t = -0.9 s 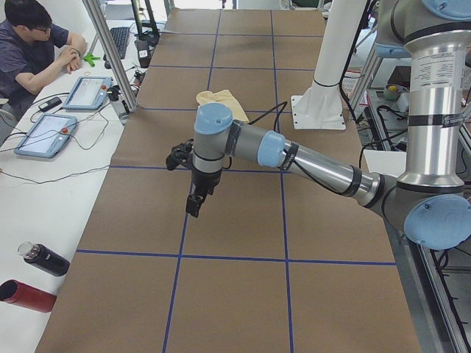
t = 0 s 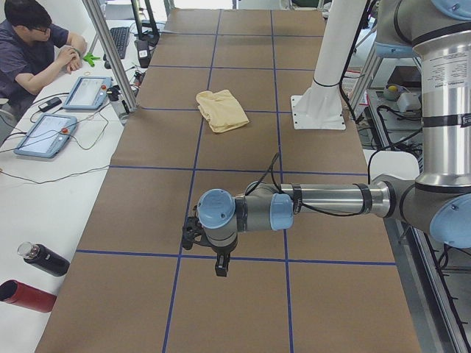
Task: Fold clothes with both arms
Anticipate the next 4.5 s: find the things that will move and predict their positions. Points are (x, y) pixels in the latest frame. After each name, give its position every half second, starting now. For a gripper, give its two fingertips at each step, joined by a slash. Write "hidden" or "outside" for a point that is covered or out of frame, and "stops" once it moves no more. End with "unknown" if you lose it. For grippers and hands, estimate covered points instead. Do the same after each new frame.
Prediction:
robot's left gripper: (225, 269)/(229, 241) (210, 261)/(217, 234) (204, 256)/(213, 230) (203, 254)/(213, 228) stops

